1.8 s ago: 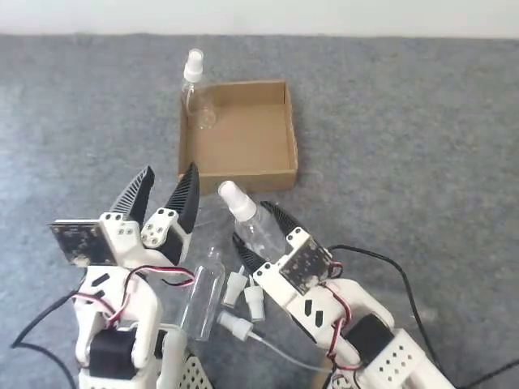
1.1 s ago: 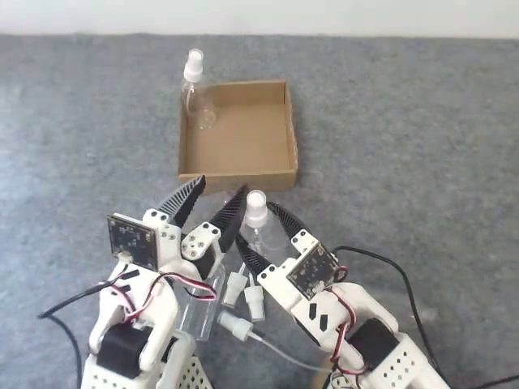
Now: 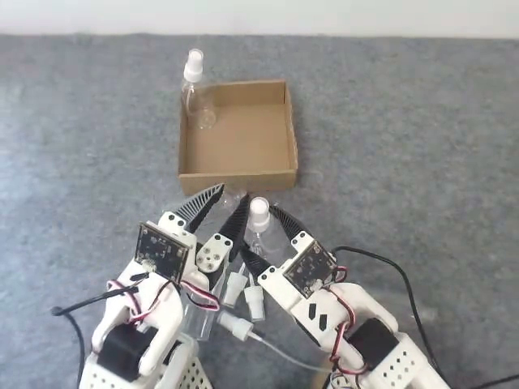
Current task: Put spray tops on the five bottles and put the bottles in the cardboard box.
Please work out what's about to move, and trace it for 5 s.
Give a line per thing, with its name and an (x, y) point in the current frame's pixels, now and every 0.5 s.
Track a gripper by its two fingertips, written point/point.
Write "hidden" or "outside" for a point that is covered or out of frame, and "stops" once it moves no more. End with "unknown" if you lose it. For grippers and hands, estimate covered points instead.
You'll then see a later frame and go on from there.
clear bottle with white spray top: (262, 232) (264, 229) (259, 230) (259, 229) (268, 224) (275, 218) (280, 210) (286, 203) (277, 186) (257, 163) (239, 143)
left gripper: (224, 183)/(249, 193) (238, 191)/(261, 203) (218, 182)/(244, 191) (139, 170)/(167, 170) (125, 193)/(149, 190) (116, 207)/(138, 203) stops
right gripper: (240, 239)/(268, 205) (240, 241)/(266, 206) (237, 236)/(265, 206) (237, 236)/(265, 206) (244, 229)/(274, 201) (250, 221)/(283, 194) (254, 212)/(290, 184) (258, 202)/(298, 174) (250, 185)/(289, 157) (231, 163)/(269, 137) (214, 141)/(251, 118)

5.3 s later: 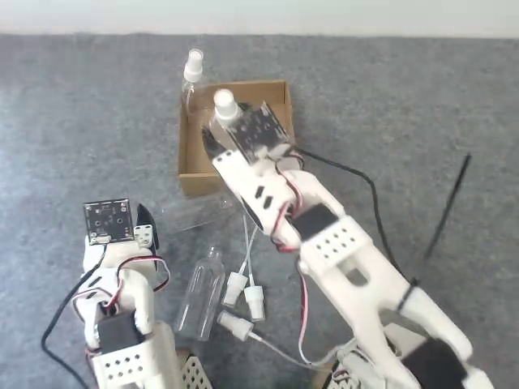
clear bottle with white spray top: (230, 132) (204, 109) (197, 114) (190, 119) stops
right gripper: (203, 126)/(240, 104) (184, 114)/(217, 96) (179, 118)/(213, 101) (173, 122)/(208, 105) (172, 121)/(209, 107) (173, 122)/(212, 108) (175, 124)/(217, 107) (176, 126)/(222, 107) (180, 132)/(226, 110) (191, 143)/(236, 118) (199, 125)/(246, 104)

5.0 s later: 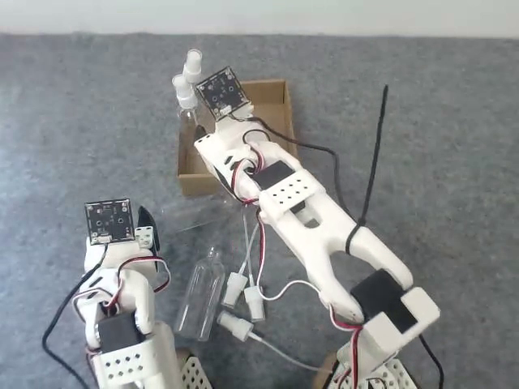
left gripper: (120, 209)/(142, 206) (121, 209)/(151, 206) (121, 209)/(161, 207) (122, 209)/(170, 207) stops
right gripper: (199, 125)/(246, 104) (226, 148)/(275, 126) (253, 171)/(304, 149) (280, 194)/(332, 172) (306, 234)/(354, 208) (329, 276)/(366, 239) (352, 300)/(373, 256) (363, 311)/(377, 268) (364, 315)/(378, 276) (360, 304)/(378, 272) (353, 273)/(375, 251)

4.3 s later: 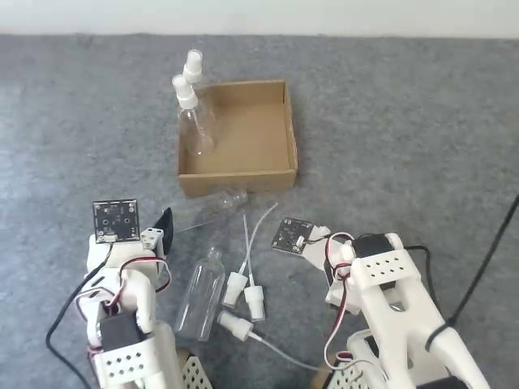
clear uncapped bottle: hidden hidden hidden hidden hidden (330, 212) (336, 208) (351, 203) (348, 211) (345, 219) (345, 219)
right gripper: (362, 316)/(379, 280) (356, 286)/(376, 259) (349, 255)/(374, 238) (343, 226)/(370, 221) (339, 201)/(366, 210) (337, 180)/(362, 204) (338, 182)/(364, 212) (336, 186)/(369, 215) (338, 194)/(378, 210) (340, 203)/(387, 204) (341, 207)/(383, 197)

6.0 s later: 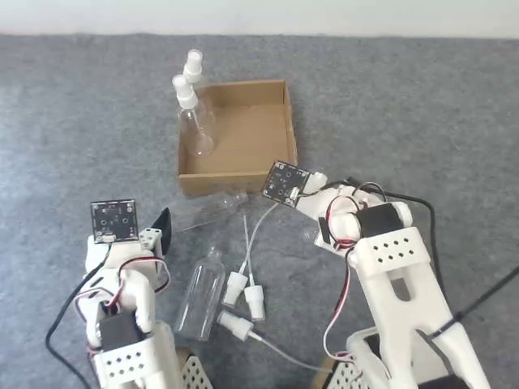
right gripper: (339, 230)/(355, 183) (340, 235)/(353, 191) (340, 236)/(350, 198) (337, 234)/(352, 203) (332, 229)/(354, 207) (333, 231)/(354, 206) (340, 235)/(349, 204) (340, 235)/(349, 204) (339, 234)/(350, 205) (335, 230)/(353, 205) (324, 224)/(351, 205)

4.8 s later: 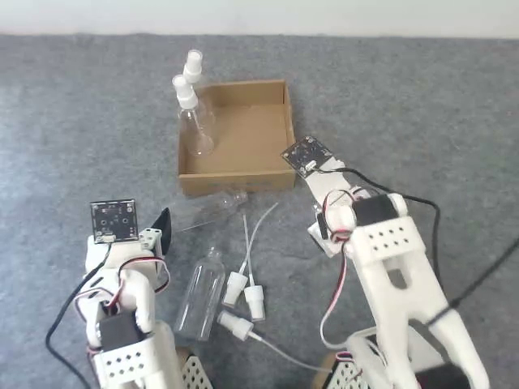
clear uncapped bottle: (345, 214) (331, 203) (331, 206) (342, 206) (359, 202) (376, 199) (377, 199) (397, 196) (427, 195) (438, 194) (441, 194)
left gripper: (120, 209)/(168, 207) (120, 209)/(168, 207) (120, 209)/(168, 207) (125, 209)/(173, 210) (132, 210)/(181, 214) (139, 211)/(189, 218) (180, 227)/(220, 250) (214, 246)/(235, 285) (221, 256)/(225, 298) (233, 271)/(225, 310) (242, 280)/(227, 317)
right gripper: (331, 227)/(354, 205) (312, 212)/(344, 193) (306, 202)/(342, 186) (318, 197)/(357, 186) (336, 191)/(377, 185) (355, 184)/(397, 184) (356, 183)/(397, 184) (377, 178)/(419, 181) (409, 174)/(451, 184) (421, 173)/(462, 185) (424, 172)/(465, 185)

